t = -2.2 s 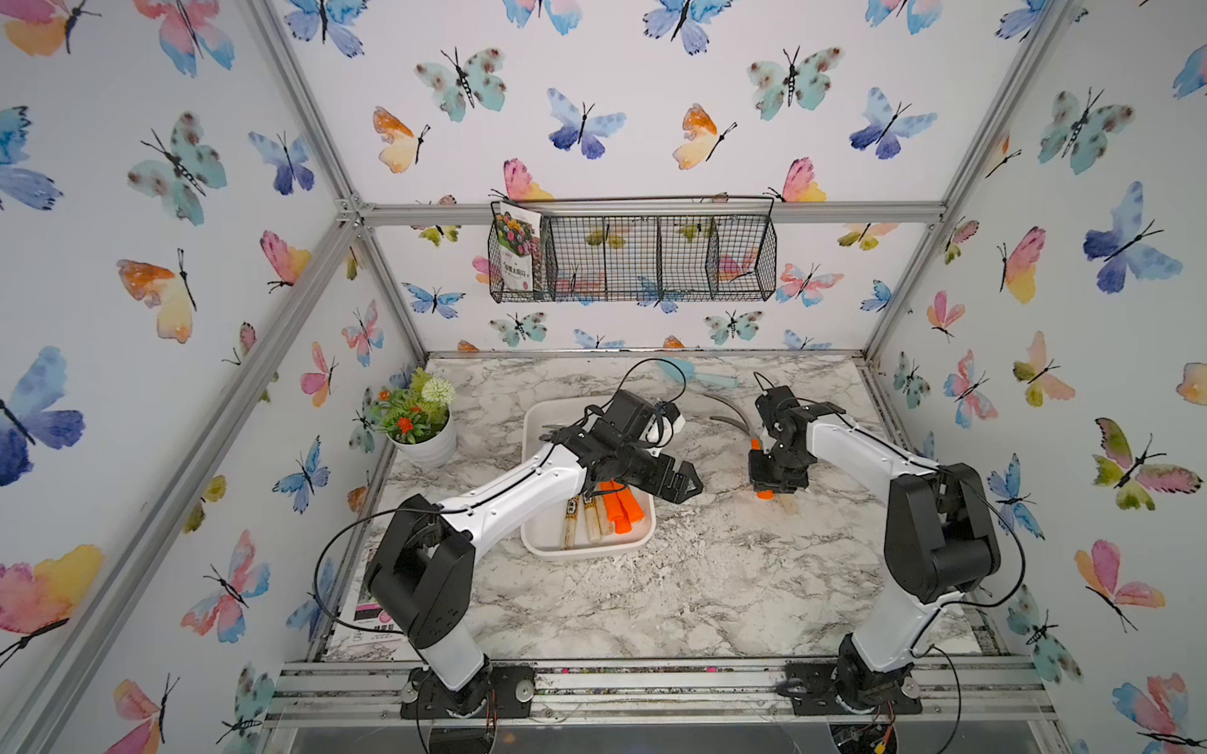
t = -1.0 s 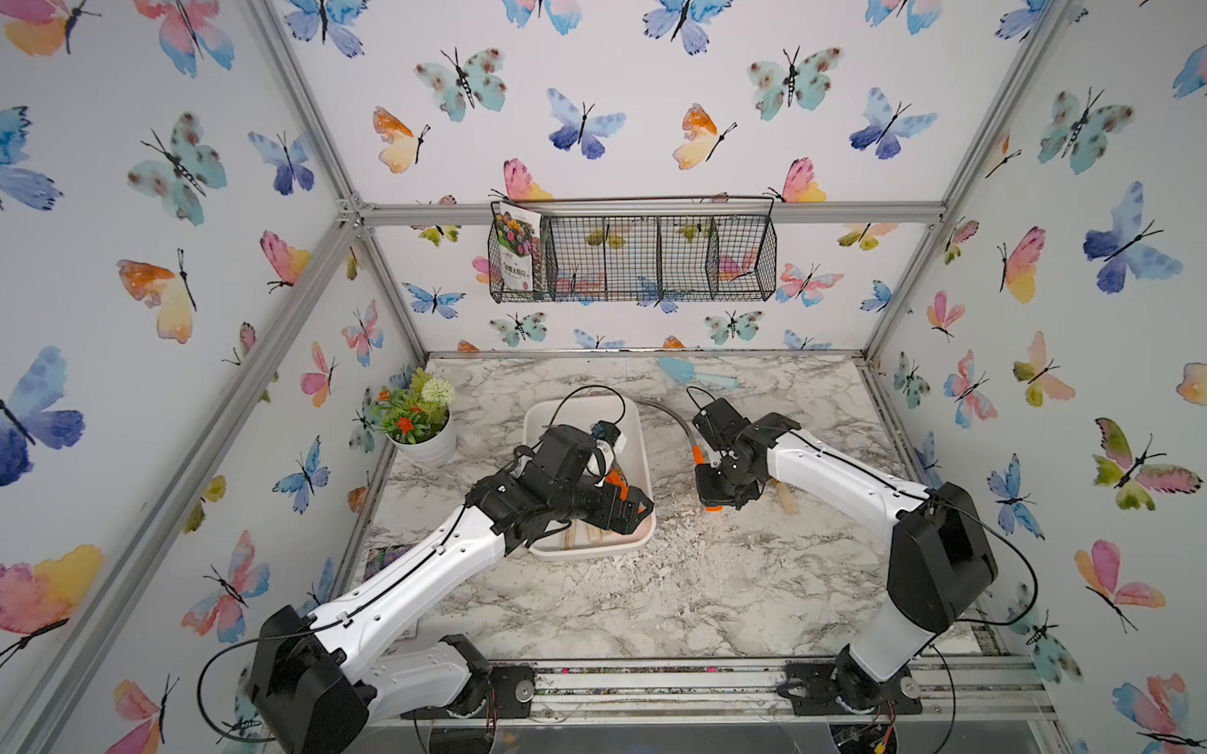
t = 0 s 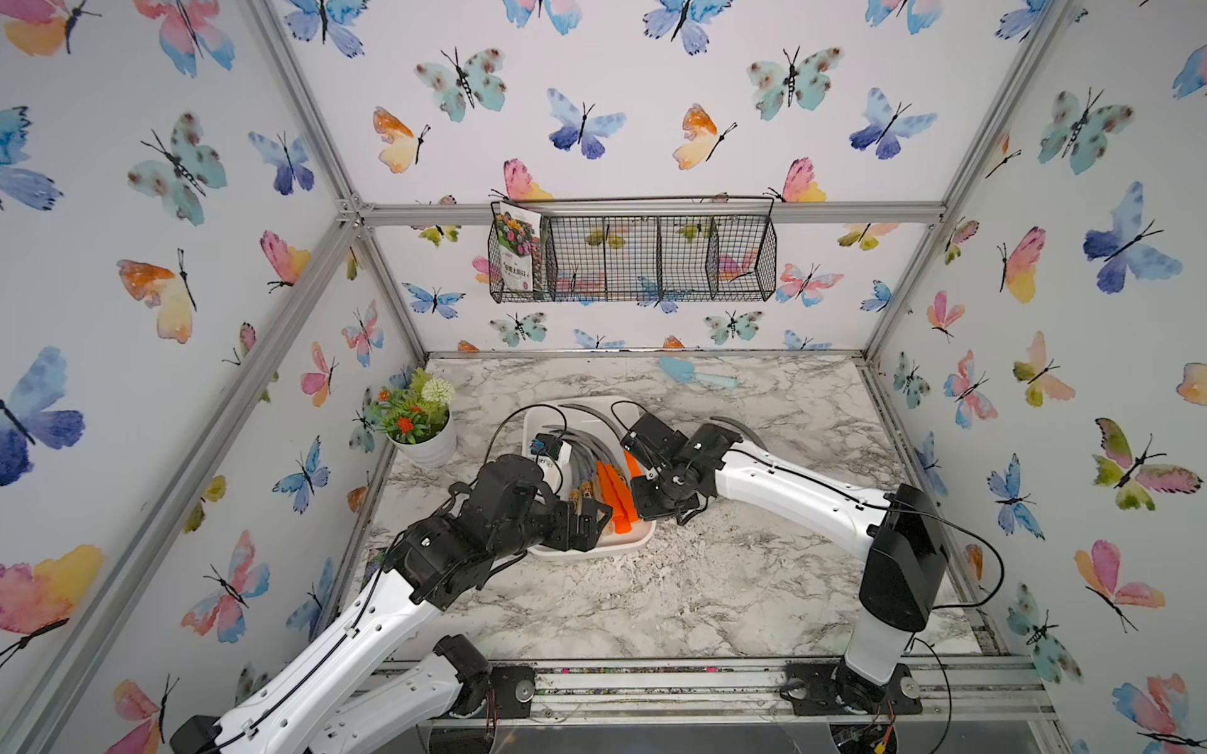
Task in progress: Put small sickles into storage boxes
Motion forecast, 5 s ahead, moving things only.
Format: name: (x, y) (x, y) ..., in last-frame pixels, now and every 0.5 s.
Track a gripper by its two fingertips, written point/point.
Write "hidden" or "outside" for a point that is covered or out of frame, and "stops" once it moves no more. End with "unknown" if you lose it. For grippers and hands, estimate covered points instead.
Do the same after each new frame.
orange-handled sickle: (622, 452) (589, 465) (572, 467) stops
robot's left gripper: (559, 500)/(609, 511) (538, 511)/(590, 519) (528, 518)/(581, 525) (528, 509)/(583, 517) (546, 486)/(599, 494) (578, 464)/(629, 474) (602, 457)/(648, 466) (629, 463)/(670, 472) (647, 466)/(686, 473) stops
robot's right gripper: (639, 508)/(653, 506) (610, 522)/(623, 520) (587, 520)/(599, 518) (589, 522)/(611, 518) (594, 503)/(641, 496) (653, 480)/(700, 481) (703, 481)/(748, 486) (740, 471)/(785, 480) (760, 479)/(793, 487) (767, 484)/(779, 486) (766, 487)/(776, 489)

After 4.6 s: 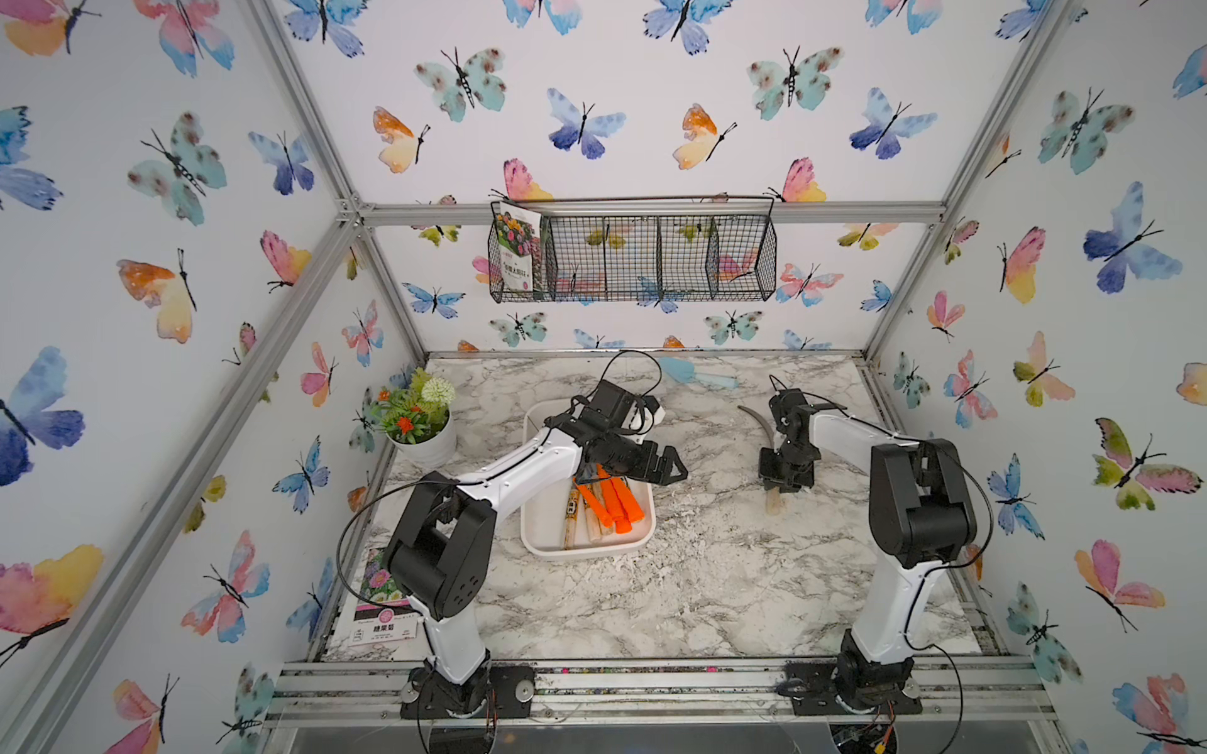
wooden-handled sickle: (766, 456) (762, 454) (732, 454) (691, 444) (649, 439) (619, 448) (609, 464) (619, 464) stops
robot's left gripper: (648, 468)/(686, 474) (638, 469)/(677, 477) (619, 475)/(660, 485) (595, 495)/(638, 505) (573, 508)/(619, 517) (552, 520)/(600, 526) (542, 513)/(592, 516) (520, 488)/(572, 485) stops
robot's right gripper: (768, 484)/(777, 486) (763, 486)/(773, 488) (736, 487)/(746, 489) (697, 476)/(707, 477) (653, 476)/(664, 476) (621, 486)/(631, 485) (614, 500)/(633, 497) (600, 485)/(619, 482) (588, 503)/(604, 499) (593, 515)/(601, 513) (590, 522)/(599, 520)

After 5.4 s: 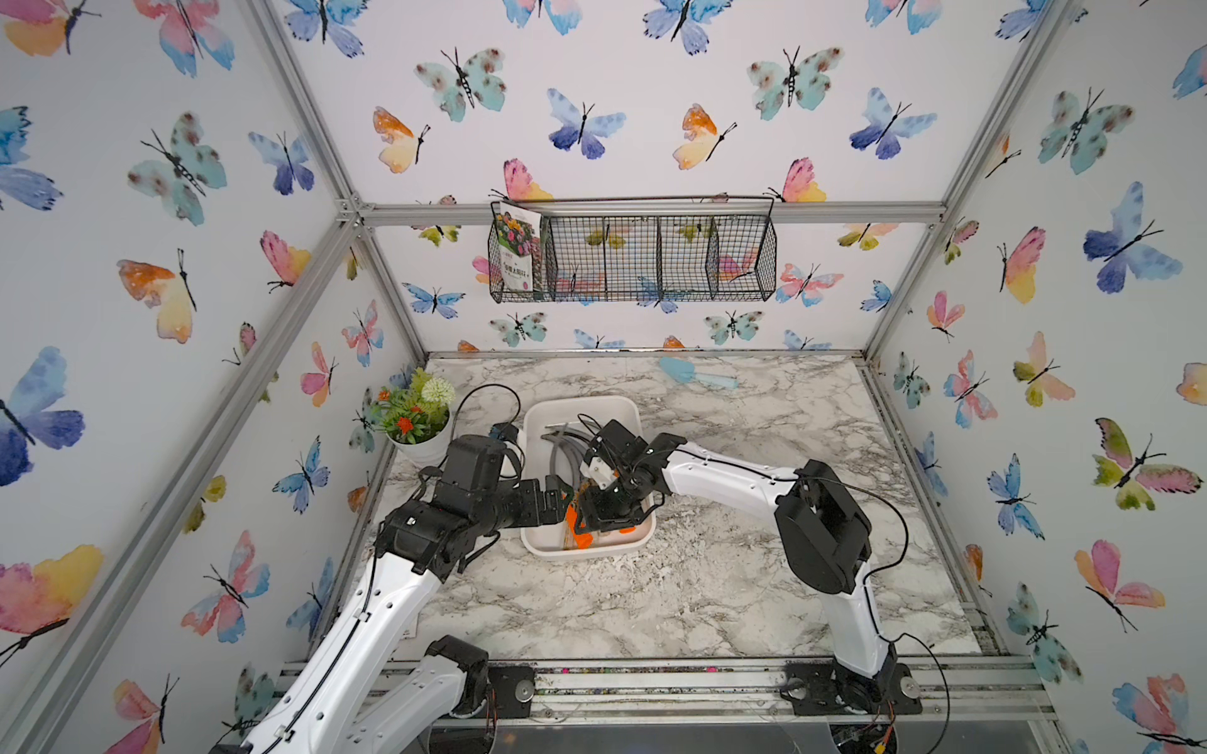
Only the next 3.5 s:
robot's left gripper: (520, 495)/(571, 492) (518, 491)/(568, 486) (508, 480)/(558, 472) (476, 489)/(525, 475) (432, 490)/(481, 469) (448, 477)/(496, 466) (459, 470)/(508, 465) unknown
robot's right gripper: (574, 528)/(596, 526) (577, 504)/(617, 499) (665, 457)/(707, 452) (748, 441)/(794, 439) (773, 460)/(820, 459) (794, 456)/(841, 461) (792, 453)/(839, 457) unknown

